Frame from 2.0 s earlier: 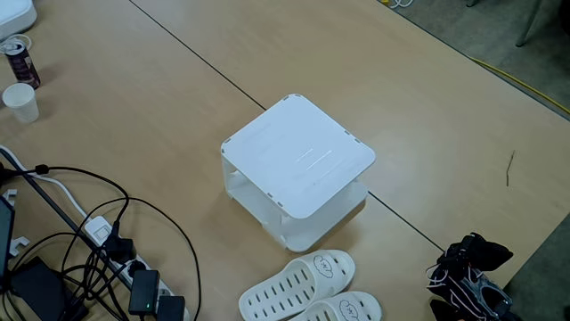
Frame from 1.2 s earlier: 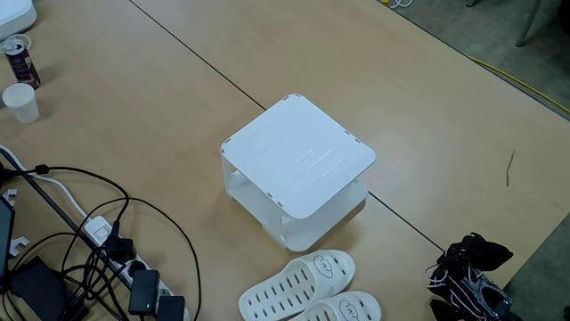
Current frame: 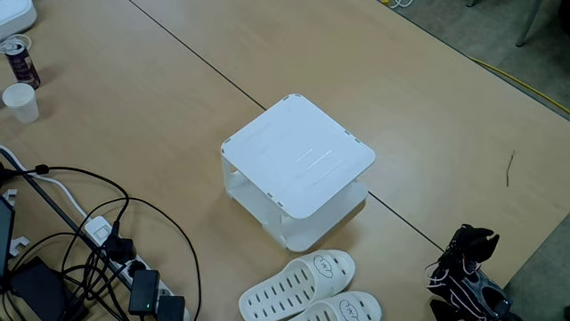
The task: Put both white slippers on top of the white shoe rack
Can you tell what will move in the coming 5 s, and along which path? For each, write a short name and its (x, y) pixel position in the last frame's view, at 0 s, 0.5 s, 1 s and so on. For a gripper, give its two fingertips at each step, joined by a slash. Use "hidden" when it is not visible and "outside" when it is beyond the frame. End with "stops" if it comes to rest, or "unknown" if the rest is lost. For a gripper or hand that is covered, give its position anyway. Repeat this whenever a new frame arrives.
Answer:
gripper: (495, 230)/(494, 229) (486, 197)/(484, 197) (463, 160)/(462, 160) (432, 153)/(432, 154) (412, 192)/(412, 192) (382, 233)/(383, 233) (384, 288)/(384, 288) (373, 303)/(374, 303) (362, 312)/(366, 314) (355, 309)/(362, 315) (349, 298)/(355, 305)

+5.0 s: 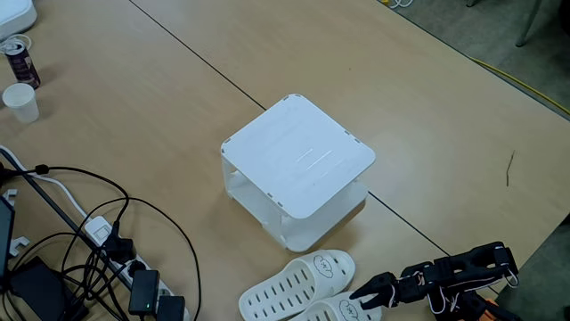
white slipper: (334, 315) (334, 315) (334, 315) (334, 315) (334, 315) (332, 317) (326, 317) (319, 313) (314, 319) (296, 310) (279, 280)
gripper: (349, 298)/(355, 305) (352, 305)/(358, 312) (350, 304)/(355, 311) (347, 308)/(352, 315) (345, 309)/(350, 316) (344, 318)/outside (339, 317)/outside (335, 309)/(335, 310) (325, 312)/(325, 313) (317, 306)/(318, 307) (310, 265)/(310, 266)

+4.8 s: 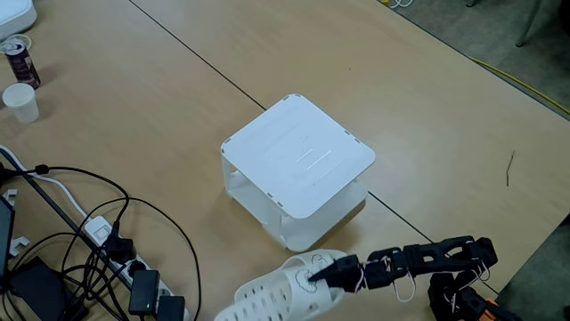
white slipper: (279, 298) (279, 253) (285, 204) (283, 175) (284, 159) (287, 154) (285, 156) (282, 158) (277, 164) (272, 171) (272, 174)
gripper: (310, 278)/(310, 279) (312, 239)/(312, 240) (323, 197)/(323, 198) (323, 159)/(323, 161) (313, 150)/(313, 151) (316, 145)/(315, 146) (312, 148)/(312, 150) (310, 149)/(310, 154) (305, 154)/(305, 162) (292, 173)/(292, 181) (292, 177)/(294, 185)

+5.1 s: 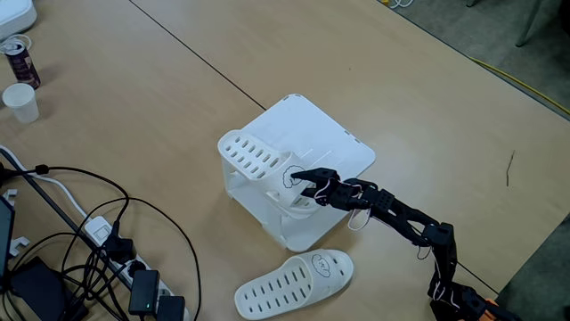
gripper: (292, 177)/(294, 185) (294, 178)/(296, 186) (305, 182)/(306, 190) (327, 174)/(327, 182) (380, 175)/(379, 183) (367, 210)/(367, 218) (344, 242)/(345, 251) (336, 248)/(338, 256) (331, 251)/(334, 259) (322, 258)/(326, 266) (313, 267)/(316, 274)

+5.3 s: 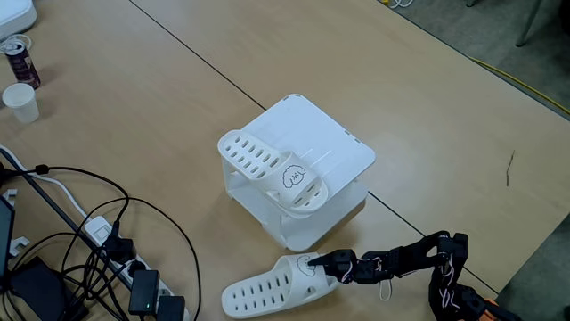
white slipper: (282, 287) (287, 294) (292, 300) (296, 265) (302, 218) (318, 169) (330, 129) (327, 127) (326, 126) (319, 127) (311, 131)
gripper: (310, 264)/(310, 265) (299, 286)/(300, 287) (312, 280)/(312, 281) (324, 231)/(324, 232) (337, 200)/(337, 201) (369, 147)/(368, 149) (365, 124)/(365, 126) (357, 123)/(357, 124) (358, 121)/(358, 123) (355, 119)/(355, 120) (343, 126)/(343, 127)

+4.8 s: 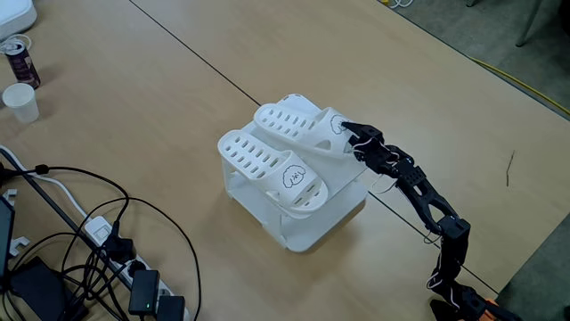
white slipper: (312, 131) (311, 132) (309, 138) (306, 144) stops
gripper: (344, 125)/(344, 126) (343, 126)/(343, 127) (342, 125)/(341, 133) (332, 144)/(332, 152) (330, 145)/(330, 154) (322, 153)/(322, 162) (337, 152)/(337, 160) (345, 156)/(344, 164) (314, 183)/(314, 184) (311, 221)/(311, 222) (345, 231)/(345, 231)

